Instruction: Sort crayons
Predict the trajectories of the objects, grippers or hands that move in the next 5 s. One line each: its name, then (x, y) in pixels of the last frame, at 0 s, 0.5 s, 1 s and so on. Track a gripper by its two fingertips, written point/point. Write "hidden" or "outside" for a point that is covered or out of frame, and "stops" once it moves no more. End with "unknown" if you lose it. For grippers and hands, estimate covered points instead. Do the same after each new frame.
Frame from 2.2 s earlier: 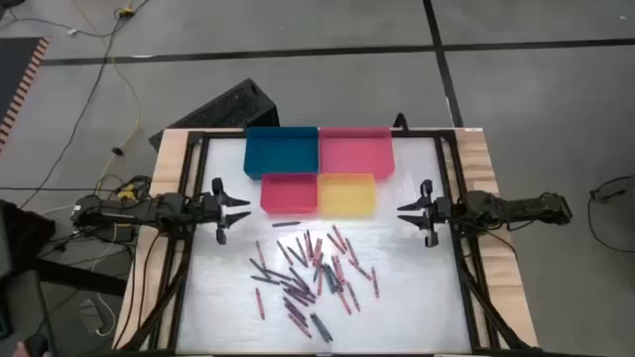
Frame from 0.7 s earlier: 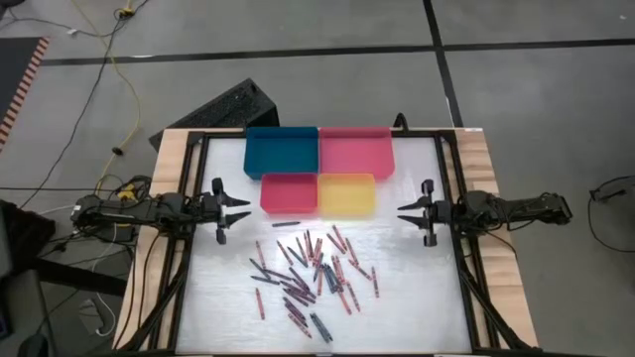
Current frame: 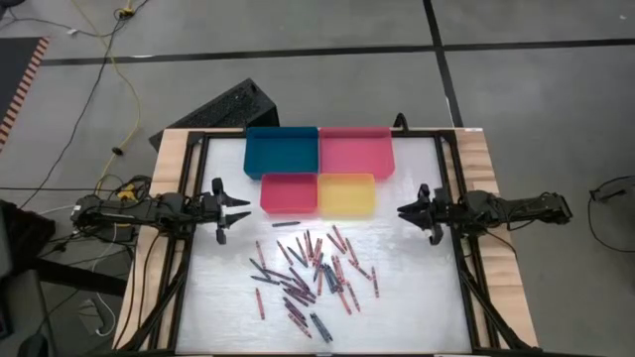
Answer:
robot's left gripper: (250, 204)/(251, 212) (251, 210)/(251, 217) (249, 201)/(250, 207) (249, 198)/(250, 204) stops
robot's right gripper: (393, 216)/(392, 210) (402, 180)/(403, 177) (403, 168)/(405, 162) (381, 201)/(387, 197) (380, 267)/(387, 264) (373, 289)/(382, 285) (375, 283)/(384, 279) (374, 285)/(383, 280) (379, 282)/(381, 281) (380, 276)/(380, 276) (373, 221)/(373, 221)

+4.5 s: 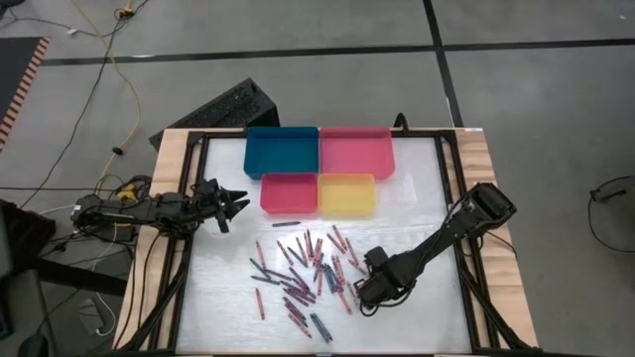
robot's right gripper: (380, 276)/(380, 276) (373, 221)/(373, 221) (379, 162)/(379, 162) (375, 154)/(375, 154) (376, 159)/(379, 157) (364, 148)/(368, 145) (350, 187)/(354, 181) (367, 236)/(373, 232) (361, 252)/(368, 246) (352, 253)/(361, 245) (352, 254)/(361, 246)

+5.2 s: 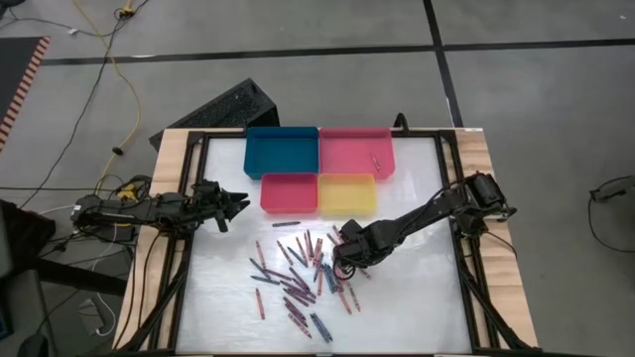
robot's right gripper: (351, 253)/(360, 245) (352, 255)/(360, 248) (359, 253)/(361, 250) (358, 250)/(358, 250) (338, 234)/(338, 234) (305, 193)/(305, 193) (298, 184)/(298, 184) (298, 188)/(299, 187) (298, 191)/(299, 188) (284, 218)/(284, 214) (285, 226)/(285, 221)

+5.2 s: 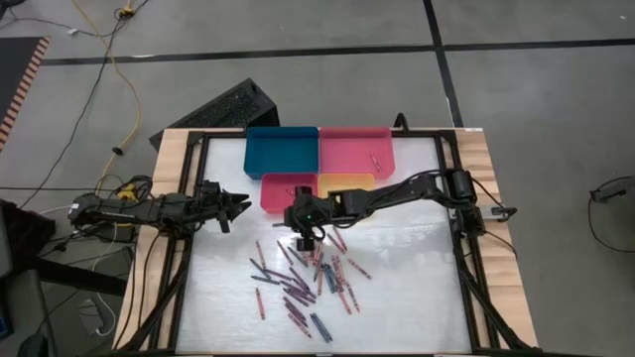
dark blue crayon: (286, 224) (286, 224) (286, 224) (286, 224) (286, 224) (283, 223) (278, 221) (270, 218) hidden hidden hidden
robot's right gripper: (285, 224)/(285, 220) (284, 230)/(284, 220) (287, 234)/(287, 225) (290, 231)/(290, 222) (292, 233)/(293, 226) (296, 229)/(296, 229) (288, 225)/(288, 225) (278, 203)/(278, 203) (294, 154)/(294, 154) (298, 152)/(298, 152) (299, 156)/(300, 153)

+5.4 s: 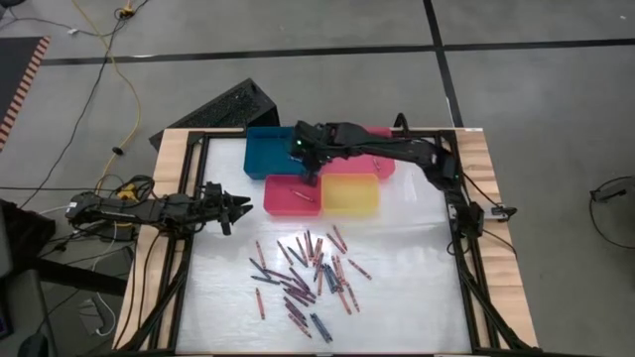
robot's right gripper: (306, 165)/(308, 162) (325, 211)/(327, 207) (315, 231)/(318, 227) (314, 236)/(316, 233) (310, 237)/(314, 234) (306, 239)/(312, 234) (307, 239)/(313, 234) (313, 236)/(318, 231) (313, 237)/(318, 232) (314, 239)/(319, 234) (314, 237)/(315, 237)

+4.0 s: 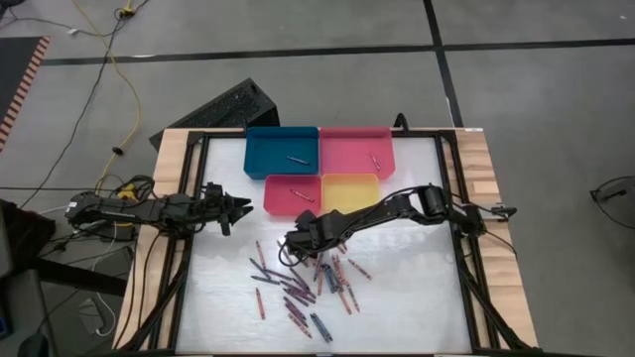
dark purple crayon: hidden hidden hidden hidden hidden hidden hidden (358, 180) (349, 189) stops
orange crayon: (339, 237) (344, 236) (348, 235) (358, 230) (364, 227) stops
orange crayon: (335, 243) (340, 240) (345, 238) (355, 232) (362, 229) stops
robot's right gripper: (312, 237)/(318, 232) (314, 239)/(319, 234) (315, 237)/(315, 237) (306, 235)/(306, 235) (324, 202)/(324, 202) (330, 178)/(330, 178) (354, 167)/(354, 167) (355, 177)/(355, 177) (340, 190)/(340, 190) (341, 194)/(342, 191) (343, 196)/(346, 190)

